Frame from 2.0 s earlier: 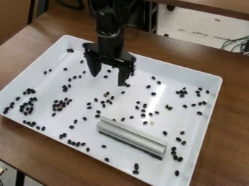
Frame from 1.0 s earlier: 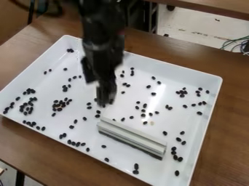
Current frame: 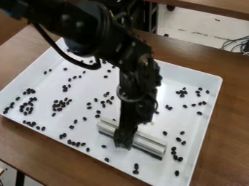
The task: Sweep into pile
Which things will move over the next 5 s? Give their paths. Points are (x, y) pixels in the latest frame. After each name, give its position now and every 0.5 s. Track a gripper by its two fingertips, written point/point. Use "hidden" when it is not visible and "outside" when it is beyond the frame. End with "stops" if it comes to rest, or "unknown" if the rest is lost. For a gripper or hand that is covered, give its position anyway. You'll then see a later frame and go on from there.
silver aluminum sweeper bar: (132, 137) (132, 139) (140, 132) (164, 123) (182, 140) (182, 137) (137, 118) (81, 95) (40, 83) (66, 87) (118, 107)
black beans: (99, 108) (99, 108) (99, 108) (99, 108) (99, 108) (99, 108) (91, 104) (81, 100) (73, 96) stops
black robot gripper: (136, 127)/(124, 149) (135, 133)/(127, 152) (140, 128)/(141, 141) (158, 119)/(171, 130) (172, 139)/(190, 148) (173, 138)/(191, 143) (130, 118)/(145, 123) (76, 92)/(88, 100) (37, 78)/(46, 87) (62, 83)/(71, 92) (115, 103)/(121, 113)

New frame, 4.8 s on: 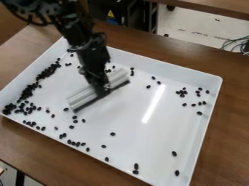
silver aluminum sweeper bar: (99, 90) (140, 122) (158, 114) (176, 107) (151, 104) (133, 89) (109, 78) (70, 73) (51, 78) (82, 87) (101, 102)
black beans: (72, 96) (72, 96) (71, 96) (71, 96) (71, 95) (70, 95) (69, 94) (66, 94) stops
black robot gripper: (95, 86)/(103, 96) (138, 117)/(143, 129) (155, 109)/(163, 121) (172, 102)/(183, 113) (147, 99)/(158, 109) (127, 84)/(141, 91) (102, 75)/(115, 80) (63, 69)/(78, 74) (45, 72)/(59, 79) (76, 80)/(89, 89) (95, 96)/(108, 106)

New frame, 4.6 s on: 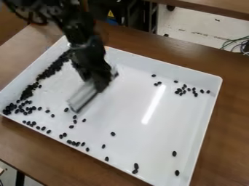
silver aluminum sweeper bar: (94, 89) (102, 106) (111, 123) (93, 121) (57, 108) (27, 96) (57, 96) (100, 110) (134, 127) (147, 133) (147, 133)
black beans: (64, 94) (64, 94) (64, 94) (62, 92) (58, 90) (55, 88) stops
black robot gripper: (88, 82)/(101, 92) (97, 99)/(110, 110) (106, 117)/(119, 128) (89, 117)/(101, 127) (54, 103)/(64, 113) (26, 92)/(35, 102) (56, 91)/(65, 101) (99, 106)/(108, 116) (131, 123)/(141, 136) (141, 126)/(156, 142) (136, 121)/(156, 143)

